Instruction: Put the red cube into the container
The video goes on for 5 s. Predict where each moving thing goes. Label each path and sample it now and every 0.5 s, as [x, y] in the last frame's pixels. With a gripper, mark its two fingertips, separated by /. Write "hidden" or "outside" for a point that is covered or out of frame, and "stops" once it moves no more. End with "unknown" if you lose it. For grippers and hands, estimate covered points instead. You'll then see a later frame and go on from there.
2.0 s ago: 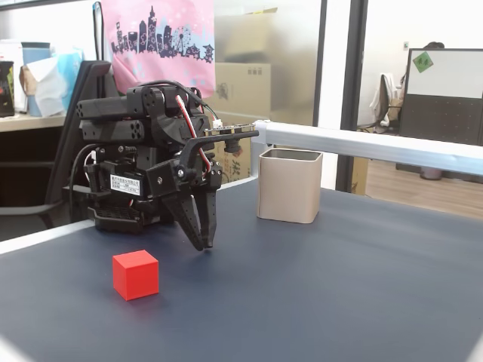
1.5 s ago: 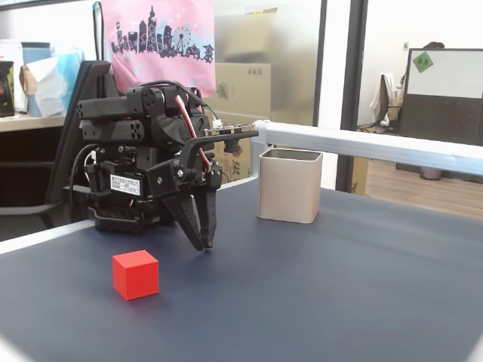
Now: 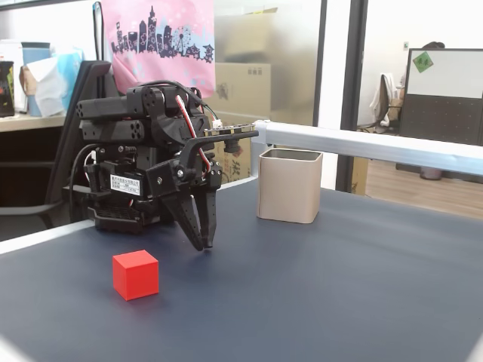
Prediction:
red cube: [135, 275] [135, 275] [135, 275] [135, 275] [135, 275] [135, 275] [135, 275] [127, 275] [154, 244] [204, 193] [255, 142]
black robot gripper: [201, 250]/[209, 247] [223, 240]/[232, 237] [199, 197]/[208, 197] [155, 203]/[195, 196] [112, 225]/[185, 212] [97, 259]/[180, 244] [101, 276]/[185, 259] [104, 281]/[161, 276] [140, 251]/[176, 249] [197, 199]/[222, 194] [255, 147]/[267, 140]

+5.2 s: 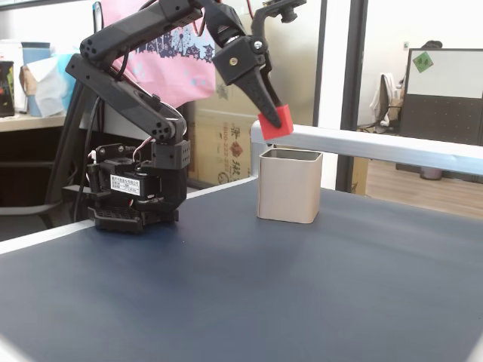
red cube: [275, 122] [283, 126] [291, 129] [295, 131] [293, 143] hidden hidden hidden hidden hidden hidden
black robot gripper: [278, 127]/[285, 118] [288, 130]/[290, 122] [297, 134]/[295, 127] [303, 137]/[297, 130] [303, 137]/[294, 130] [299, 138]/[289, 131] [297, 138]/[286, 133] [298, 140]/[292, 136] [284, 161]/[288, 158] [218, 234]/[227, 231] [203, 250]/[212, 247]

